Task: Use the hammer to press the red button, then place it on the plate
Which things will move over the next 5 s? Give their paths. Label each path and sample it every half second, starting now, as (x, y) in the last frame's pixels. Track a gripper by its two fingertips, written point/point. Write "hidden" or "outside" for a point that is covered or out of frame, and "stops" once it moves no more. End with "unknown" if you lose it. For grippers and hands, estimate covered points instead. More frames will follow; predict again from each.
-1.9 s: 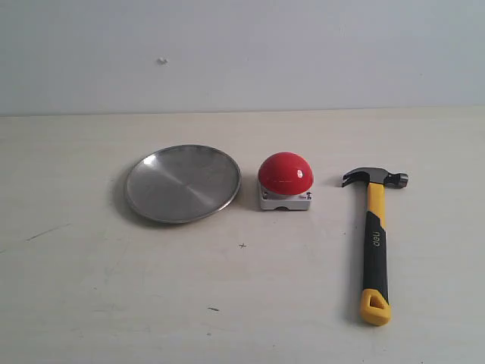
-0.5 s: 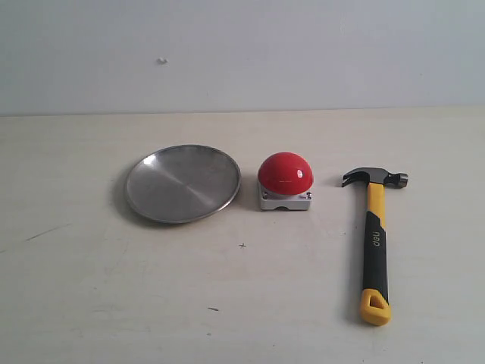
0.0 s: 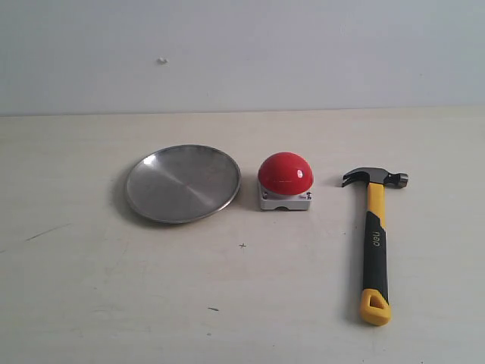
yellow and black claw hammer: (375, 243) (375, 243) (375, 243) (375, 243) (375, 243) (375, 243) (376, 242) (384, 221) (393, 172) (395, 91) (389, 96)
robot's left gripper: outside outside outside outside outside outside outside outside outside (108, 105)/(117, 93) (339, 128)/(364, 120)
robot's right gripper: outside outside (435, 38)/(435, 38) (380, 203)/(390, 203) (352, 194)/(394, 206) (355, 195)/(394, 206) (363, 204)/(388, 210) (363, 196)/(382, 199) (385, 129)/(406, 129) (362, 19)/(388, 19) (340, 25)/(366, 25)

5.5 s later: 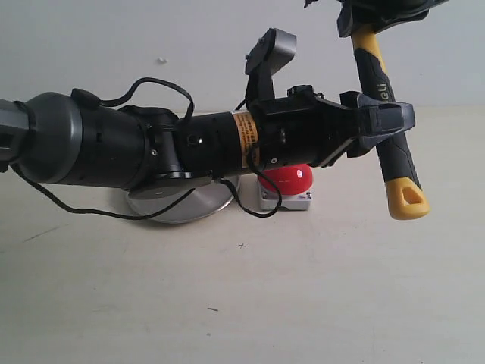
yellow and black claw hammer: (383, 102) (378, 103) (362, 106) (355, 110) (319, 109) (271, 108) (261, 128) (252, 147) (247, 160) (248, 180) (248, 193)
robot's left gripper: (384, 123)/(418, 115) (389, 123)/(414, 116) (386, 124)/(416, 117) (382, 133)/(403, 129) (337, 149)/(354, 148) (257, 143)/(276, 146) (245, 175)/(262, 180) (247, 175)/(265, 180) (240, 184)/(258, 190) (236, 196)/(255, 201) (236, 218)/(255, 224)
robot's right gripper: (340, 26)/(366, 25) (336, 28)/(362, 27) (324, 31)/(350, 32) (325, 32)/(350, 33) outside (482, 38)/outside outside outside outside outside outside

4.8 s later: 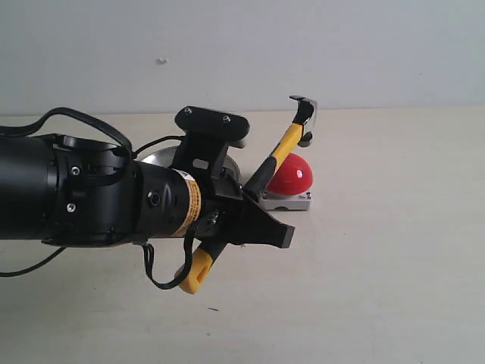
yellow and black claw hammer: (248, 193) (249, 193) (250, 171) (250, 149) (209, 135) (196, 88) (189, 101) (185, 146) (182, 167) (179, 178) (179, 183)
robot's left gripper: (248, 208)/(267, 215) (248, 211)/(266, 218) (253, 177)/(272, 183) (248, 191)/(267, 196) (211, 149)/(231, 152) (185, 119)/(203, 114) (212, 110)/(221, 98) (203, 175)/(211, 163) (200, 188)/(206, 175) (200, 197)/(205, 184) (200, 199)/(204, 185)

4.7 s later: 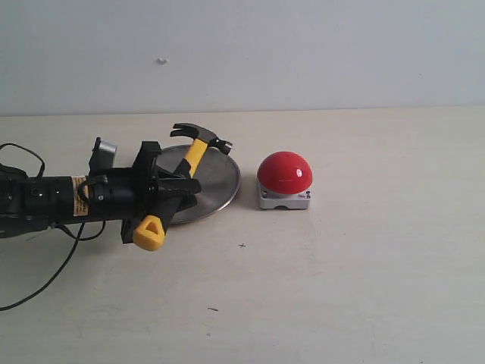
yellow and black claw hammer: (178, 182) (180, 183) (170, 200) (152, 209) (152, 207) (162, 207) (170, 209) (177, 212) stops
robot's left gripper: (199, 198)/(203, 185) (201, 197)/(205, 182) (197, 222)/(211, 173) (153, 225)/(167, 176) (126, 221)/(138, 172) (162, 210)/(175, 166) (156, 208)/(172, 166) (153, 187)/(159, 166) (129, 164)/(129, 164) (19, 107)/(20, 107) outside

